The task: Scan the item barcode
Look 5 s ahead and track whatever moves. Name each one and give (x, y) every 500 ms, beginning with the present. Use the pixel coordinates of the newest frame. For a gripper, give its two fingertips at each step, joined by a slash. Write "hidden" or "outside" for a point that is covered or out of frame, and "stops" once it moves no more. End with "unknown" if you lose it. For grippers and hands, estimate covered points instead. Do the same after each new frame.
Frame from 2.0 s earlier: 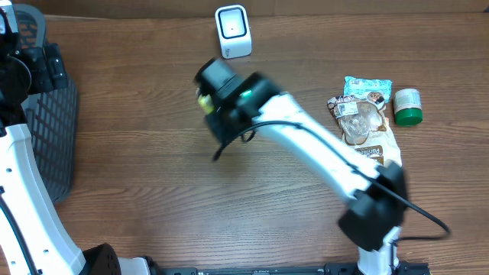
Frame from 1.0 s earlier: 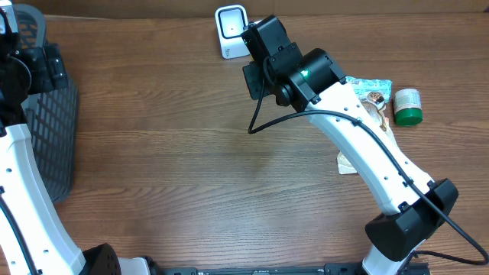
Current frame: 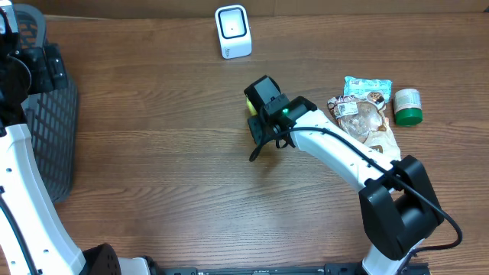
yellow highlighter: (254, 113) (260, 133) (260, 133) (260, 133) (245, 101) (232, 65) (229, 18) (232, 34) (233, 39) (233, 39) (228, 15)
right gripper: (251, 115)/(261, 110) (256, 131)/(266, 126) (254, 133)/(264, 128) (254, 133)/(264, 128) (241, 102)/(251, 97) (230, 68)/(240, 63) (225, 21)/(235, 17) (228, 34)/(238, 31) (228, 39)/(238, 37) (228, 39)/(238, 37) (224, 17)/(234, 13)

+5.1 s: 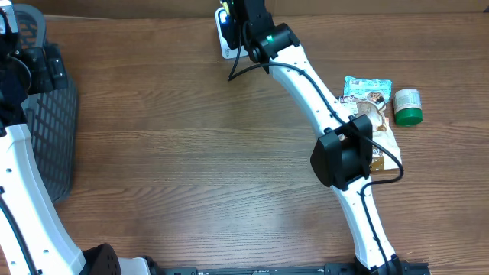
yellow highlighter: (227, 11) (230, 33) (230, 33) (240, 15) (304, 61) (368, 108) (373, 131) hidden (373, 131) stops
right gripper: (223, 12)/(233, 8) (226, 34)/(235, 30) (226, 34)/(235, 30) (236, 17)/(246, 12) (300, 61)/(310, 60) (364, 105)/(374, 108) (359, 101)/(391, 108) (315, 131)/(340, 124) (320, 147)/(361, 133) (327, 150)/(373, 135) (331, 152)/(379, 136)

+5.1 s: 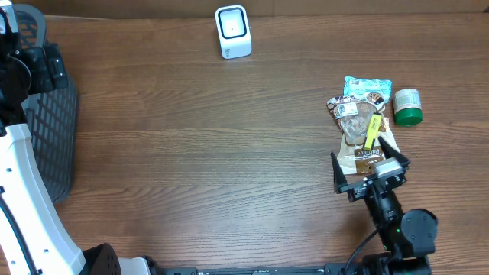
left gripper: outside outside outside outside outside (52, 173)/(123, 169) (76, 167)/(141, 166) (107, 161)/(164, 162) (119, 158)/(173, 160) stops
right gripper: (332, 152)/(380, 136) (330, 155)/(377, 140) (329, 158)/(374, 144) stops

